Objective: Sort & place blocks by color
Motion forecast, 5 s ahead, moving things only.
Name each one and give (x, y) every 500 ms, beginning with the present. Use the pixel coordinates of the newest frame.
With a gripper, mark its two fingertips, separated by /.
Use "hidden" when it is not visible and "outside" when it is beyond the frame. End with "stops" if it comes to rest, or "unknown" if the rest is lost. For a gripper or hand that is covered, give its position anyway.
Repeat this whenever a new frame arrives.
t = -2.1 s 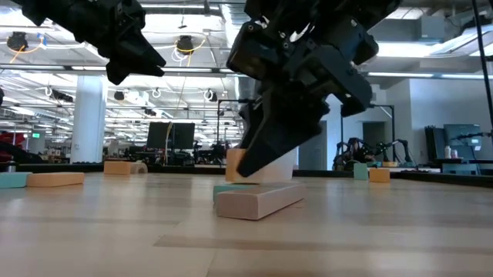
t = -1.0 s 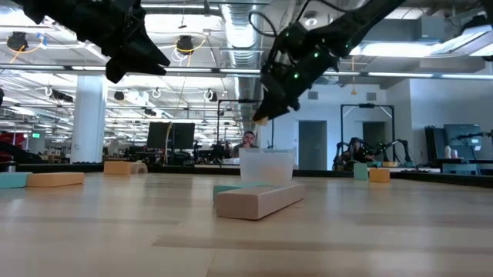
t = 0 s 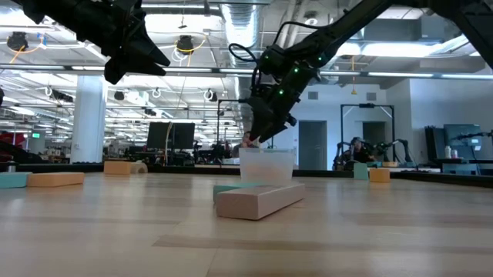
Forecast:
orange rectangular block: (257, 141) (263, 172) stops
teal triangular block: (360, 172) (360, 172) (360, 172) (360, 172) (359, 170) (348, 146) (353, 69) (466, 29) (305, 111) (144, 193) (136, 197)
robot's left gripper: (166, 74)/(169, 67) (165, 75)/(168, 67) (165, 76)/(167, 68) (164, 77)/(167, 69) (163, 78)/(166, 70) (163, 78)/(166, 71) (164, 77)/(166, 70) (166, 77)/(167, 71) (144, 100)/(146, 94) (115, 119)/(116, 114) (128, 112)/(130, 106)
robot's right gripper: (249, 138)/(259, 140) (267, 122)/(277, 125) (329, 140)/(341, 140) (357, 164)/(364, 160) (364, 171)/(367, 169) (348, 137)/(348, 137) (362, 52)/(362, 52) outside outside (123, 36)/(123, 36) (145, 4)/(145, 10)

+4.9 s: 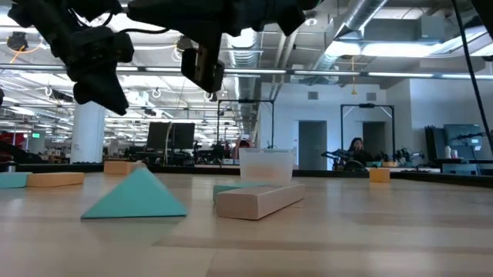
teal triangular block: (136, 197) (136, 197) (136, 197) (136, 197) (138, 157) (140, 90) (156, 72) (207, 28) (205, 35) (187, 31) (188, 34)
robot's left gripper: (124, 114)/(126, 109) (132, 109)/(134, 104) (131, 110)/(132, 104) (129, 110)/(129, 104) (126, 111)/(127, 105) (101, 94)/(106, 80) (125, 55)/(131, 23) (155, 33)/outside (161, 24)/outside (173, 50)/(172, 17) (189, 50)/(187, 18)
robot's right gripper: (133, 2)/(133, 5) (170, 26)/(156, 55) (146, 125)/(154, 139) (115, 215)/(143, 202) (123, 198)/(136, 192) (129, 93)/(137, 92) (146, 73)/(152, 72) (198, 32)/(202, 33) (197, 30)/(201, 35) (182, 28)/(186, 33) (182, 30)/(186, 35)

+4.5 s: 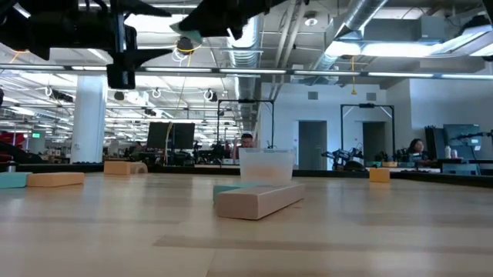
teal triangular block: (187, 31) (188, 34) (190, 36) (191, 39) (180, 38) (127, 38) hidden hidden hidden hidden hidden
robot's left gripper: (173, 50)/(172, 17) (189, 50)/(187, 18) (200, 45)/(198, 16) (199, 47)/(199, 33) (197, 42)/(197, 29) (69, 58)/(70, 41) outside outside outside (60, 135)/(83, 129) (52, 172)/(78, 177)
robot's right gripper: (182, 28)/(186, 33) (182, 30)/(186, 35) (182, 30)/(185, 35) (185, 36)/(188, 41) (198, 24)/(202, 36) (265, 17)/(262, 35) (273, 31)/(267, 48) (277, 33)/(269, 49) (281, 42)/(271, 69) (297, 63)/(290, 94) (310, 61)/(299, 91)

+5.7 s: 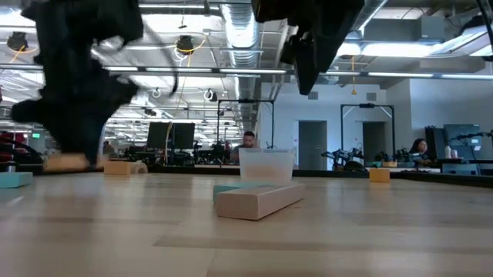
flat orange block: (75, 162) (156, 29) hidden hidden hidden hidden (267, 109) (267, 142) (267, 174) stops
robot's left gripper: (78, 167)/(88, 166) (169, 40)/(174, 29) outside outside outside (196, 47)/(200, 13) (164, 81)/(176, 62) (162, 89)/(176, 72) (161, 96)/(171, 85) (147, 128)/(160, 123) (128, 145)/(133, 149)
robot's right gripper: (323, 73)/(307, 95) (265, 3)/(264, 19) outside outside outside outside (265, 104)/(266, 106) (256, 137)/(258, 138) (254, 121)/(264, 128) (281, 71)/(288, 81) (311, 63)/(314, 71)

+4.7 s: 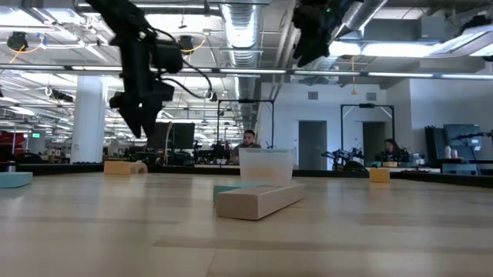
orange cube: (379, 175) (379, 175) (379, 175) (379, 175) (379, 175) (379, 175) (379, 175) (349, 151) (298, 130) (265, 150) (270, 170)
robot's left gripper: (138, 137)/(149, 138) (126, 151)/(128, 155) (127, 153)/(131, 156) (143, 139)/(150, 140) (164, 115)/(174, 112) (165, 116)/(175, 113) (164, 116)/(175, 113) (165, 116)/(175, 113) (166, 111)/(176, 109) (158, 106)/(167, 104) (135, 112)/(149, 111)
robot's right gripper: (292, 58)/(297, 67) (314, 70)/(317, 77) (311, 77)/(313, 84) (332, 97)/(339, 106) (365, 149)/(377, 151) (375, 167)/(386, 167) (374, 175)/(384, 175) (379, 176)/(383, 175) (280, 113)/(285, 116) (256, 146)/(264, 148) (254, 126)/(269, 133)

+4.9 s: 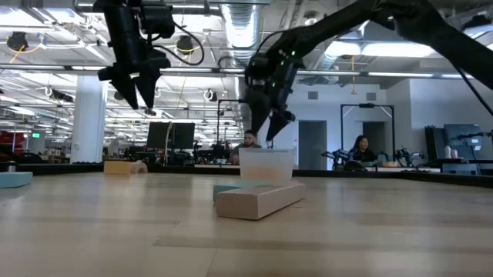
beige arch block: (136, 168) (136, 168) (136, 168) (134, 168) (137, 142) (177, 71) (261, 22) (330, 8) hidden hidden hidden
robot's left gripper: (137, 108)/(150, 107) (129, 148)/(145, 149) (130, 165)/(145, 168) (130, 164)/(138, 165) (129, 146)/(135, 147) (183, 65)/(184, 56) (227, 36)/(225, 23) outside outside outside (468, 117)/outside
robot's right gripper: (252, 138)/(268, 144) (266, 84)/(278, 95) (269, 77)/(281, 89) (269, 76)/(280, 88) (280, 75)/(291, 87) (338, 20)/(349, 41) outside/(461, 9) outside outside outside outside

